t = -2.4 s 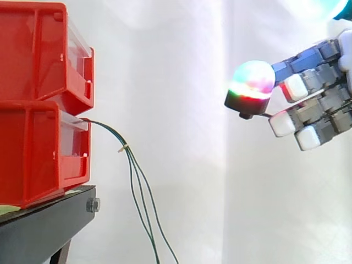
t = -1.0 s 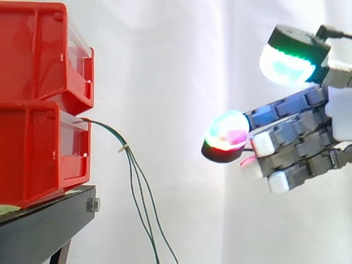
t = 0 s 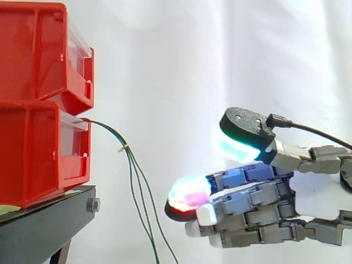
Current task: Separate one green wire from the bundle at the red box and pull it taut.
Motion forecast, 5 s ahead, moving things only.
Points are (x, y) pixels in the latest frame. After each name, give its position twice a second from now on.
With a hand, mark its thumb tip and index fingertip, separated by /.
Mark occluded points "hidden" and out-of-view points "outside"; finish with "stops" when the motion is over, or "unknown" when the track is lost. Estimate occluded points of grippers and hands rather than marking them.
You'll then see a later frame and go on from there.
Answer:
single green wire: (140, 169) (140, 169) (141, 170) (144, 170) (148, 170) (159, 168) (171, 166) (178, 158) (188, 147) (181, 143) (181, 142)
green wire bundle with yellow tie: (134, 169) (134, 169) (135, 170) (139, 170) (144, 170) (156, 169) (168, 167) (173, 160) (183, 148) (176, 144) (176, 144)
five-fingered robot hand: (224, 140)/(181, 197) (188, 152)/(146, 210) (158, 157)/(116, 215) (150, 135)/(108, 194) (151, 136)/(112, 196) (153, 128)/(125, 185) (155, 122)/(136, 174) (155, 118)/(139, 163) (155, 92)/(137, 139) (148, 104)/(136, 133) (148, 100)/(135, 132)

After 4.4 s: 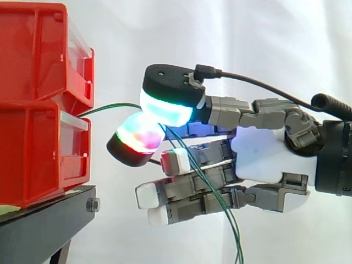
single green wire: (180, 143) (181, 142) (179, 141) (181, 144) (183, 146) (185, 147) (185, 147) (183, 146) (189, 149) (188, 152) (184, 148)
green wire bundle with yellow tie: (177, 144) (176, 144) (177, 144) (178, 145) (179, 146) (180, 147) (179, 146) (178, 146) (176, 149) (172, 151) (148, 160)
five-fingered robot hand: (148, 105)/(136, 134) (147, 101)/(135, 131) (149, 99)/(137, 134) (149, 103)/(137, 134) (149, 103)/(138, 136) (149, 105)/(138, 137) (149, 104)/(139, 137) (149, 101)/(139, 136) (148, 111)/(140, 139) (150, 114)/(140, 140) (151, 108)/(141, 139)

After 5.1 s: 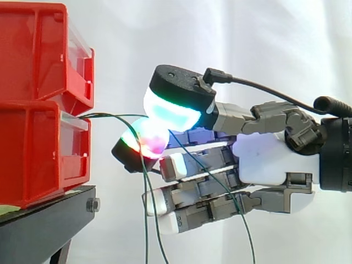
single green wire: (183, 147) (185, 150) (187, 152) (193, 148) (198, 146) (195, 145) (193, 144) (194, 143) (194, 144) (193, 139) (195, 148)
five-fingered robot hand: (151, 107)/(141, 139) (152, 108)/(144, 142) (152, 109)/(148, 145) (155, 107)/(155, 144) (158, 105)/(159, 143) (160, 97)/(157, 142) (159, 103)/(157, 140) (159, 101)/(158, 140) (158, 105)/(159, 141) (156, 101)/(157, 135) (159, 112)/(161, 145)

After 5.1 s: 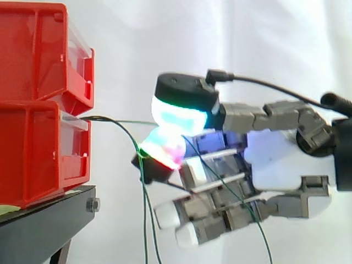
single green wire: (196, 151) (192, 162) (186, 172) (183, 179) stops
five-fingered robot hand: (160, 116)/(162, 148) (169, 140)/(169, 170) (177, 158)/(177, 189) (182, 169)/(182, 201) (183, 171)/(183, 202) stops

